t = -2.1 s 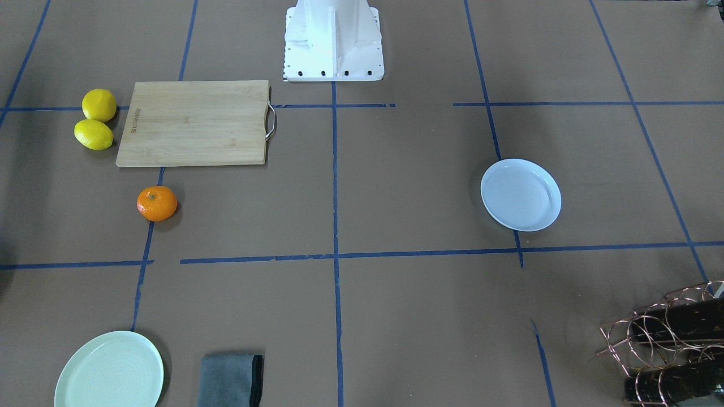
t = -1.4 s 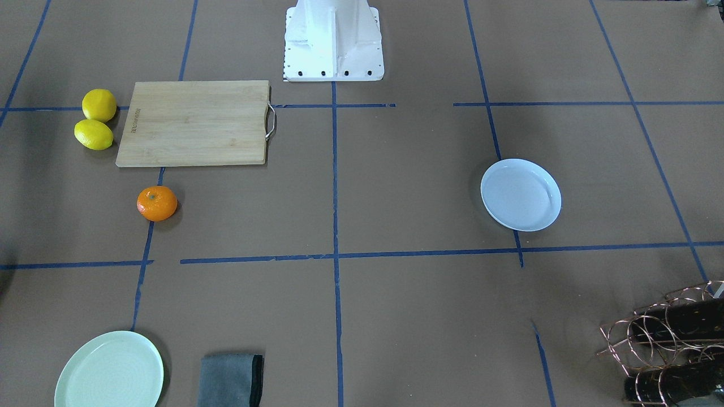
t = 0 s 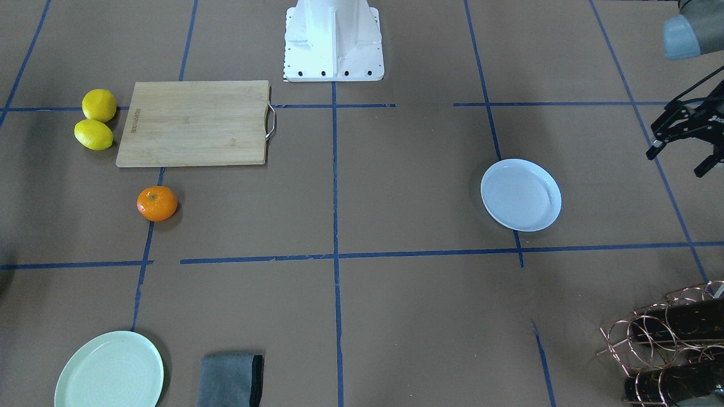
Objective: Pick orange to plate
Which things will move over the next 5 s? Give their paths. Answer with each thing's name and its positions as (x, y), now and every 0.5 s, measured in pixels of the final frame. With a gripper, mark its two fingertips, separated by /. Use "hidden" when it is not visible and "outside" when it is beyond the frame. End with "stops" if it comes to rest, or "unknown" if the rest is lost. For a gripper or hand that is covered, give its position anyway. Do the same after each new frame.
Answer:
light blue plate: (520, 194) (520, 194) (520, 194) (520, 194) (520, 194) (488, 199) (453, 203) (392, 204) (344, 203) (340, 201) (336, 199)
robot's left gripper: (694, 174)/(649, 158) (616, 190)/(592, 186) (583, 193)/(563, 190) (570, 196)/(554, 194) (562, 200)/(552, 199) (550, 197)/(549, 197) (511, 201)/(510, 201) (423, 206)/(422, 206) (381, 205)/(380, 205) (376, 201)/(375, 201) (392, 201)/(364, 194)

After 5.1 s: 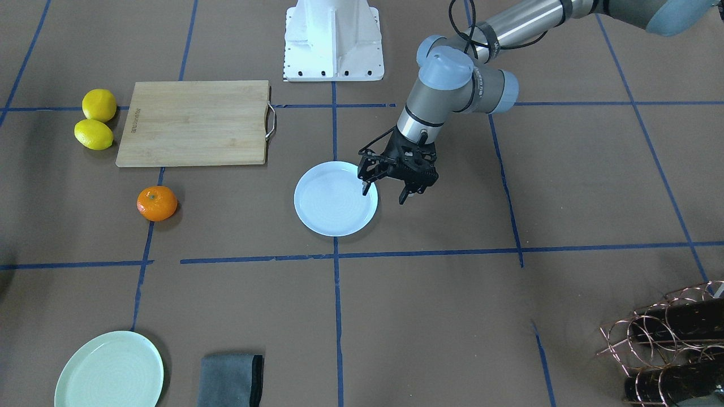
orange: (157, 203) (157, 203) (157, 203) (157, 203) (157, 203) (157, 203) (157, 203) (159, 204) (170, 204) (181, 205) (243, 205)
robot's left gripper: (397, 202)/(366, 194) (497, 196)/(455, 181) (681, 185)/(631, 167) outside outside stops
robot's right gripper: outside outside (51, 175)/outside (117, 184)/(65, 201) (161, 187)/(113, 198) (175, 190)/(129, 197) (175, 196)/(130, 201) (174, 201)/(130, 205) (176, 203)/(133, 207) (198, 206)/(161, 210) (287, 203)/(250, 206)

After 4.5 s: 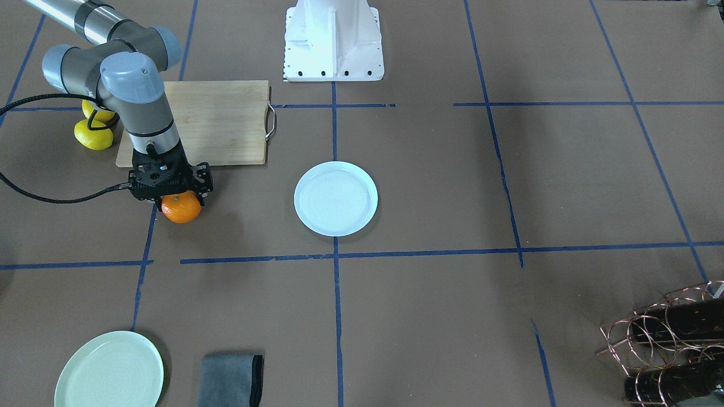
orange: (181, 205) (244, 205) (308, 206) (337, 205) stops
robot's right gripper: (199, 206)/(163, 210) (290, 203)/(253, 206) (349, 209)/(315, 208) (351, 208)/(319, 206) (359, 202)/(320, 200) (330, 214)/(286, 216) (175, 227)/(121, 245) outside outside outside outside

